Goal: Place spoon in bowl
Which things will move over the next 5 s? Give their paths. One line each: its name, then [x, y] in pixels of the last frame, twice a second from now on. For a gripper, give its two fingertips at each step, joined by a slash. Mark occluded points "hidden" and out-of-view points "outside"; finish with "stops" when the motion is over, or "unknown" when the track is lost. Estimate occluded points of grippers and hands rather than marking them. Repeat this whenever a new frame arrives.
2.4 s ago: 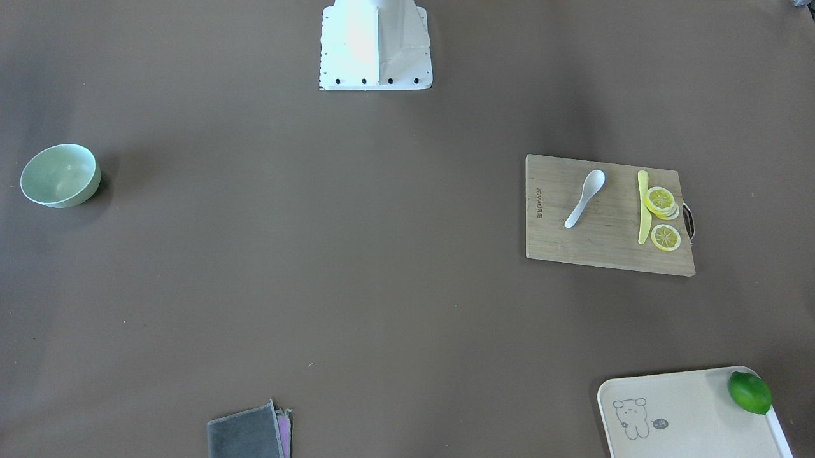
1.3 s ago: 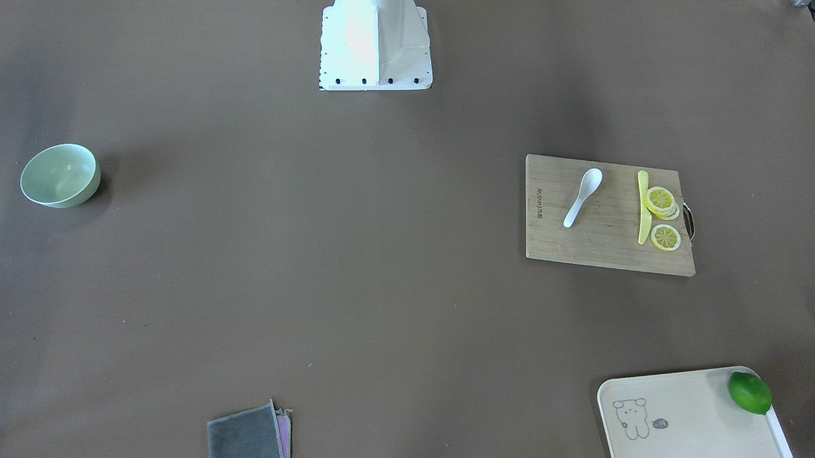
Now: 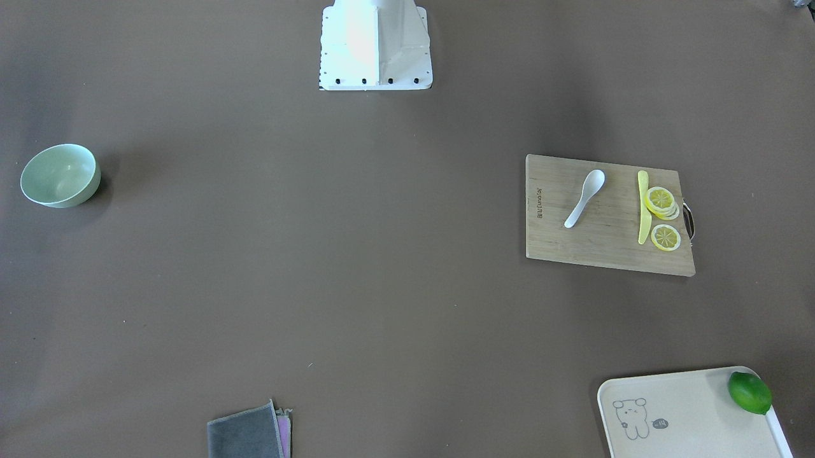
robot's left gripper: outside outside outside outside/[812, 181] [802, 217]/[752, 205] [788, 225]/[738, 211] stops
robot's right gripper: outside outside outside outside outside outside [16, 183]/outside [37, 186]/outside [54, 184]/[16, 197] [48, 190]/[40, 193] [64, 188]/[62, 189]

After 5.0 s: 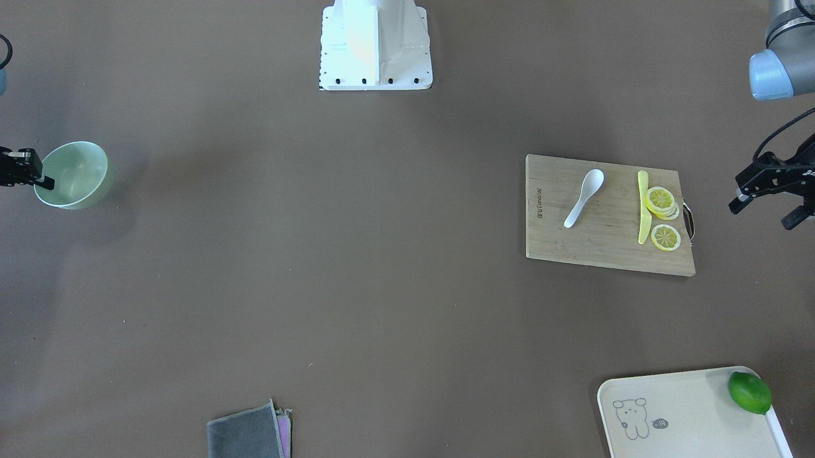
light green bowl: [73, 176] [191, 189] [310, 202] [356, 210] [381, 216] [391, 219] stops
white spoon: [586, 196] [586, 196] [586, 196] [586, 196] [586, 196] [586, 196] [586, 196] [586, 196] [580, 195] [574, 194] [514, 199]
robot's left gripper: [784, 225]/[734, 210] [759, 234]/[710, 215] [715, 247]/[667, 228] [694, 247]/[648, 227] [677, 245]/[632, 224] [631, 240]/[588, 218] [610, 225]/[570, 205] [600, 216]/[568, 199] [588, 212]/[568, 201] [573, 203]/[571, 202] [527, 195]/[524, 194]
robot's right gripper: [66, 188]/[64, 189] [166, 208]/[165, 209] [289, 212]/[287, 212] [350, 217]/[348, 217] [361, 222]/[359, 222] [380, 219]/[350, 222] [324, 225]/[276, 235] [284, 236]/[236, 246] [278, 240]/[229, 250] [275, 239]/[226, 249] [234, 234]/[185, 243]

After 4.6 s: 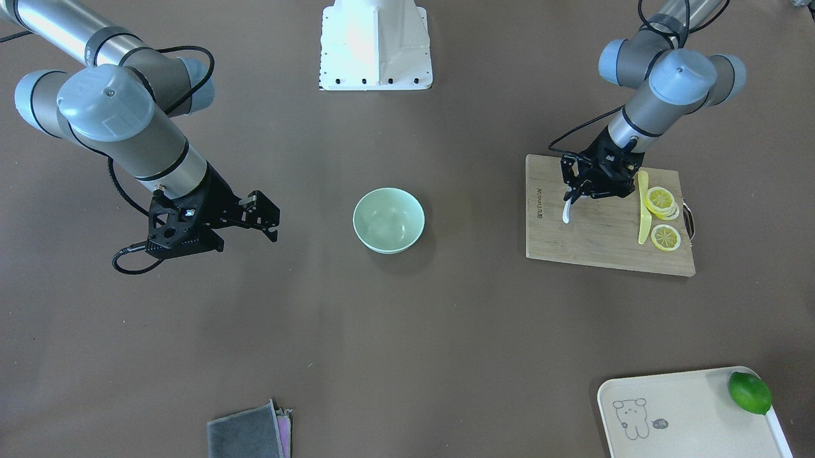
white spoon: [573, 193] [499, 200] [432, 213] [389, 234] stops
robot's left gripper: [570, 201]/[568, 199] [509, 197]/[506, 196] [431, 218]/[428, 216] [390, 237]/[387, 236] [393, 235]/[384, 231] [438, 245]/[394, 227] [572, 244]/[522, 221] [808, 236]/[745, 216] outside outside outside
robot's right gripper: [274, 239]/[224, 249] [220, 234]/[171, 242] [150, 237]/[101, 244] [130, 238]/[80, 242] [133, 233]/[83, 236] [128, 227]/[77, 230] [37, 210]/outside outside outside outside outside

